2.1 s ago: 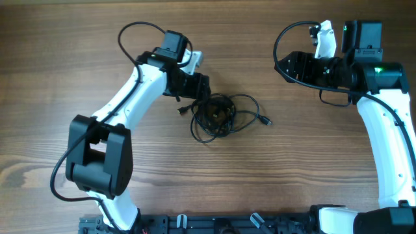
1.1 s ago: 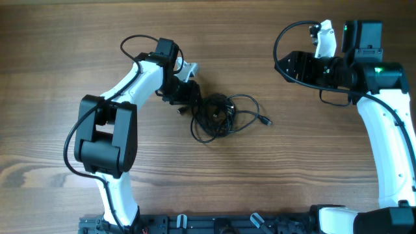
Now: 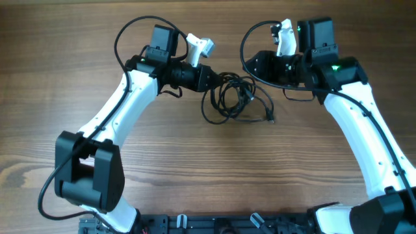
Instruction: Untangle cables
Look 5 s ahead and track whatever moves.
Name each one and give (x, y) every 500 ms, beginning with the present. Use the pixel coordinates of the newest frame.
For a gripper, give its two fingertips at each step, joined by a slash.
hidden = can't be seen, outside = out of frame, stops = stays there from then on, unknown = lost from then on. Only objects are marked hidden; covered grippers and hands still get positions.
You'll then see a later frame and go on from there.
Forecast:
thick black cable: (239, 99) (239, 93) (238, 93) (235, 93) (234, 92) (239, 100) (240, 103) (234, 104) (239, 90) (249, 80) (271, 97)
thin black cable: (228, 99) (228, 91) (227, 91) (223, 91) (222, 89) (229, 97) (231, 100) (226, 103) (237, 91) (252, 81) (268, 96)
thin black cable: (231, 97) (230, 90) (229, 90) (225, 89) (225, 87) (231, 96) (233, 100) (228, 102) (238, 90) (253, 80) (269, 95)
robot's left gripper: (222, 81)/(222, 81) (224, 70)/(224, 70) (224, 71)/(224, 71) (228, 73)/(228, 73) (224, 71)/(224, 71) (233, 77)/(233, 77) (233, 77)/(233, 77) (233, 75)/(233, 75) (224, 61)/(224, 61) (215, 51)/(215, 51) (248, 90)/(248, 90)
robot's right gripper: (244, 67)/(254, 69) (234, 72)/(244, 75) (233, 71)/(242, 74) (230, 73)/(230, 74) (263, 57)/(267, 59) (251, 76)/(262, 70) (245, 88)/(251, 79) (244, 87)/(245, 87) (274, 69)/(274, 69) (287, 74)/(287, 74) (286, 77)/(286, 77)

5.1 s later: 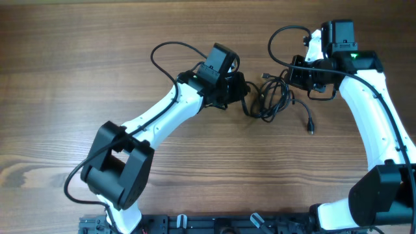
thick black cable: (275, 100) (276, 103) (256, 99) (236, 94) (236, 100) (235, 103) (234, 102) (234, 101) (253, 91) stops
thin black cable: (271, 99) (269, 103) (249, 103) (229, 103) (228, 108) (229, 110) (229, 109) (229, 109) (256, 96) stops
thin black cable: (272, 98) (271, 101) (251, 102) (230, 103) (230, 107) (231, 108) (231, 108) (231, 107) (259, 94) stops
robot's left gripper: (247, 92)/(247, 92) (242, 94)/(242, 93) (248, 49)/(248, 49) (229, 51)/(229, 51) (204, 83)/(204, 83) (207, 88)/(207, 88) (207, 88)/(208, 88) (205, 87)/(205, 87) (193, 84)/(193, 84) (191, 84)/(191, 84) (194, 80)/(194, 80)
robot's right gripper: (286, 78)/(286, 78) (284, 81)/(298, 86) (271, 79)/(282, 79) (267, 78)/(278, 80) (269, 79)/(280, 82) (256, 112)/(264, 114) (241, 115)/(247, 117) (251, 114)/(252, 115) (284, 86)/(285, 87) stops

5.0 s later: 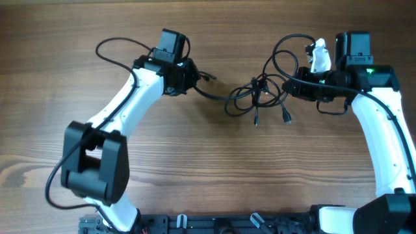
thick black cable: (252, 93) (273, 94) (286, 95) (286, 95) (287, 94) (289, 93) (285, 93) (270, 86) (243, 68) (225, 55) (213, 54)
thin black cable: (255, 97) (265, 98) (271, 98) (273, 98) (276, 97) (279, 96) (274, 95) (268, 91) (268, 80) (236, 67) (212, 71)
thin black cable: (258, 95) (268, 96) (274, 97) (275, 97) (278, 96) (281, 94) (277, 94) (270, 90) (270, 79) (237, 67) (213, 71)
robot's left gripper: (194, 80)/(194, 80) (168, 72)/(183, 65) (223, 76)/(237, 74) (240, 90)/(252, 89) (257, 105)/(267, 107) (259, 99)/(267, 101) (262, 99)/(262, 99) (213, 81)/(213, 81) (192, 57)/(192, 57) (198, 50)/(199, 50) outside
robot's right gripper: (285, 87)/(286, 87) (300, 82)/(301, 82) (300, 82)/(301, 83) (300, 83)/(301, 83) (300, 83)/(301, 83) (300, 83)/(301, 83) (300, 83)/(301, 83) (301, 84)/(302, 85) (297, 89)/(298, 89) (281, 82)/(296, 85) (254, 79)/(267, 77)

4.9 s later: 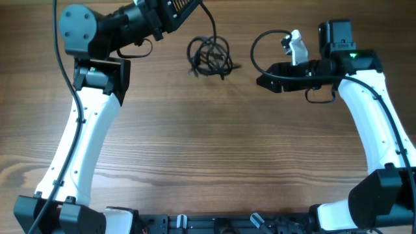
thick black cable: (211, 44) (215, 68) (208, 57) (228, 69) (242, 73) (249, 66) (251, 62) (250, 62) (251, 64) (255, 68) (255, 75)
thin black cable: (210, 57) (212, 93) (205, 79) (215, 73) (221, 71) (224, 70) (226, 70) (223, 68) (225, 74) (232, 88) (228, 98)
thin black cable: (211, 58) (214, 92) (207, 79) (217, 73) (224, 72) (226, 70) (228, 70) (226, 69) (227, 73) (235, 84) (233, 93)
robot's left gripper: outside outside (187, 8)/(187, 8) (250, 77)/(252, 76) (253, 108)/(283, 116) (218, 68)/(245, 67) (221, 75)/(241, 72) (245, 67)/(262, 69) (246, 70)/(247, 70) (254, 74)/(254, 74) (253, 82)/(253, 82)
robot's right gripper: (257, 80)/(271, 79) (239, 82)/(251, 79) (243, 78)/(257, 77) (263, 65)/(279, 66) (280, 57)/(298, 59) (281, 57)/(301, 59) (280, 60)/(299, 62) (279, 60)/(299, 63) (279, 61)/(298, 64) (271, 59)/(287, 59) (255, 64)/(265, 61)

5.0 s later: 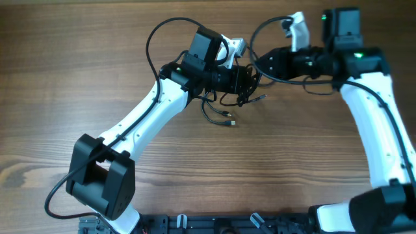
thick black cable: (255, 75) (255, 76) (253, 76) (254, 75) (265, 72) (279, 74) (277, 77) (261, 77) (260, 74) (260, 74) (264, 75)
thin black cable: (228, 98) (228, 99) (226, 98) (224, 95) (223, 85) (225, 82) (224, 84) (222, 88) (233, 86) (236, 84) (232, 82)
thin black cable: (233, 93) (232, 93) (230, 93) (228, 90) (226, 82) (227, 80) (228, 81) (227, 83) (236, 82) (238, 81) (234, 80)
robot's left gripper: (253, 82)/(253, 82) (253, 82)/(253, 83) (252, 84)/(253, 84) (237, 79)/(237, 79) (209, 75)/(210, 75) (204, 73)/(205, 73) (220, 71)/(220, 71) (227, 69)/(227, 69) (234, 55)/(235, 55) stops
robot's right gripper: (255, 64)/(265, 61) (252, 63)/(258, 64) (252, 70)/(253, 70) (271, 67)/(271, 67) (289, 61)/(289, 61) (331, 62)/(332, 63) (299, 59)/(302, 59) (286, 59)/(294, 61) (266, 66)/(275, 67) (253, 74)/(262, 75) (262, 68)/(262, 68)

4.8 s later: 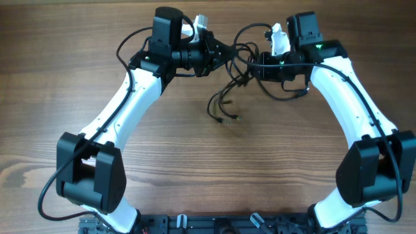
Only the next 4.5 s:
thick black cable: (259, 74) (271, 75) (282, 74) (290, 66) (302, 66) (310, 70) (305, 62) (300, 54) (321, 35) (385, 84)
thin black cable: (233, 84) (230, 79) (222, 73) (197, 59) (166, 56) (151, 67) (176, 79) (201, 91) (219, 97) (217, 106)
thin black cable: (236, 81) (232, 78) (224, 72) (199, 58) (167, 56) (152, 70) (177, 80) (202, 90) (219, 94) (218, 105)
robot's left gripper: (237, 54)/(237, 53) (222, 61)/(222, 60) (184, 76)/(184, 76) (130, 42)/(130, 41) (113, 42)/(113, 42) (107, 44)/(107, 44) (158, 46)/(158, 46) (187, 67)/(187, 67) (187, 88)/(187, 88) (182, 87)/(182, 87)
robot's right gripper: (253, 72)/(256, 72) (291, 63)/(291, 63) (308, 63)/(309, 63) (332, 48)/(333, 49) (374, 60)/(374, 60) (365, 57)/(365, 57) (313, 55)/(314, 55) (332, 13)/(333, 13) outside outside

